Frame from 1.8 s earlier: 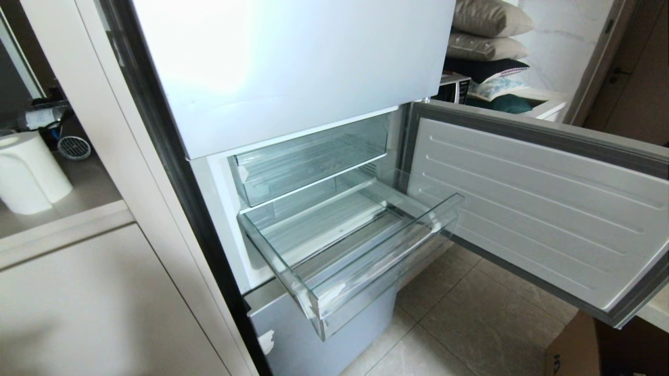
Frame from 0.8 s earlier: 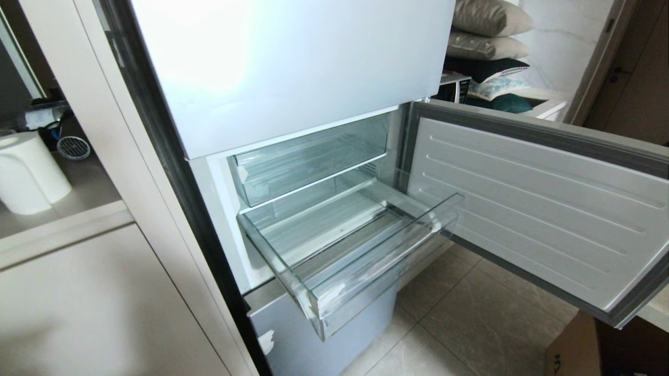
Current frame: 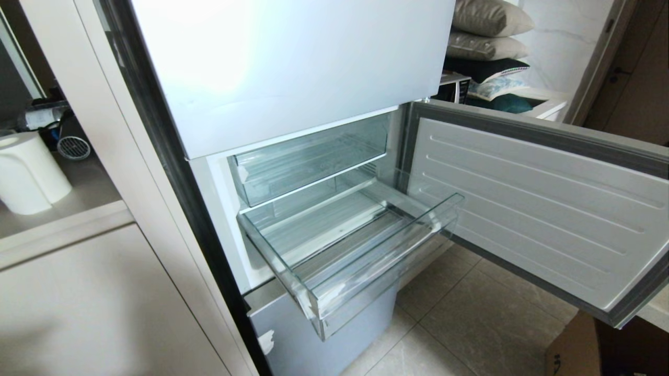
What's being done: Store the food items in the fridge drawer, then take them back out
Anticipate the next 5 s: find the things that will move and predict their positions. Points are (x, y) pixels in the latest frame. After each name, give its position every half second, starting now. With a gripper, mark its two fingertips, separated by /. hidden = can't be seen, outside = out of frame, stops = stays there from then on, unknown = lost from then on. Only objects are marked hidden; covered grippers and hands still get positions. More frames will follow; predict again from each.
small orange pumpkin: hidden hidden hidden hidden hidden (517, 111) (460, 141) (404, 172) (354, 199) (354, 205) (354, 210)
black robot gripper: outside outside outside outside outside (486, 105)/(509, 98) (433, 137)/(457, 130) (381, 170)/(405, 162) (336, 199)/(360, 190) (337, 205)/(360, 196) (338, 211)/(361, 202)

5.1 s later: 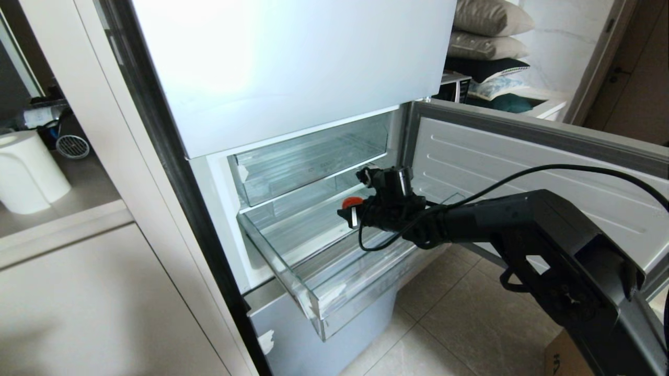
small orange pumpkin: (354, 211) (355, 218) (360, 229) (362, 233) (371, 227) stops
black robot gripper: (338, 212)/(361, 203) (336, 217)/(368, 203) (333, 215)/(366, 202) (352, 178)/(382, 168) (428, 154)/(450, 144) outside outside outside outside outside outside

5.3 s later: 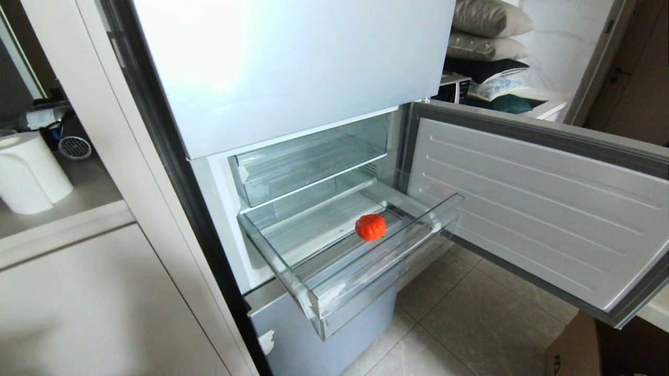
red pomegranate: hidden hidden hidden hidden hidden hidden hidden (544, 127) (451, 149) (358, 172) (350, 195)
black robot gripper: outside outside outside outside outside outside outside (508, 121)/(532, 114) (422, 144)/(449, 137) (335, 169)/(364, 161) (328, 193)/(358, 184)

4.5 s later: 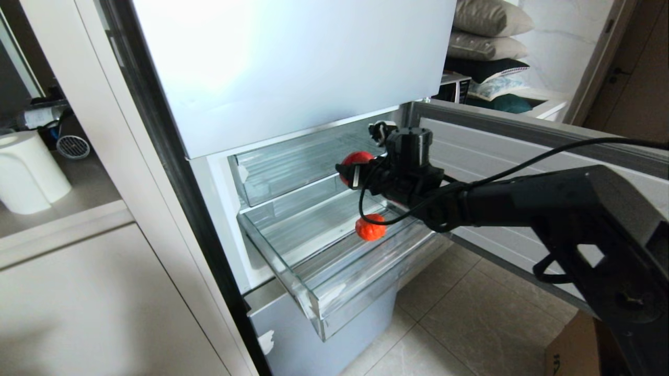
small orange pumpkin: (370, 228) (370, 228) (370, 228) (370, 228) (370, 228) (370, 228) (370, 228) (369, 227) (350, 213) (332, 199) (324, 194)
red pomegranate: (359, 170) (351, 193) (344, 214) (341, 222) (338, 229) (336, 235) (336, 235) (334, 234) (317, 219) (300, 205) (293, 199)
clear plastic fridge drawer: (347, 247) (347, 247) (347, 247) (347, 247) (347, 247) (347, 247) (347, 247) (346, 246) (331, 230) (317, 215) (311, 208)
black robot gripper: (336, 167)/(365, 160) (329, 192)/(358, 183) (325, 213)/(354, 202) (342, 210)/(366, 200) (359, 207)/(379, 198) (385, 219)/(400, 212) (436, 285)/(445, 281) (390, 284)/(397, 279) (362, 260)/(368, 256) (333, 236)/(340, 232) (324, 234)/(330, 231)

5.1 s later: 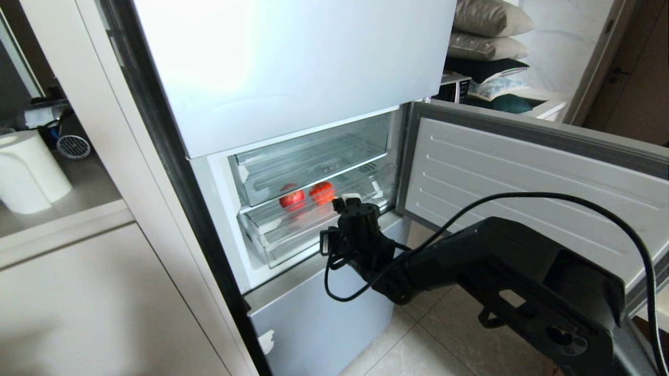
black robot gripper: (322, 234)/(328, 231) (320, 237)/(326, 233) (323, 220)/(329, 217) (328, 202)/(334, 199) (336, 225)/(342, 221) (418, 257)/(424, 253) outside outside outside outside outside

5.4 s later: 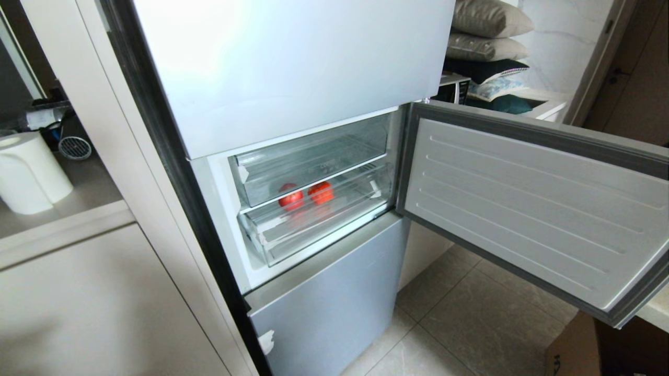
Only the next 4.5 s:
fridge door with grey seal: (537, 204) (537, 207) (537, 211) (536, 216) (534, 224) (532, 231) (529, 235) (525, 240) (515, 249) (483, 259)

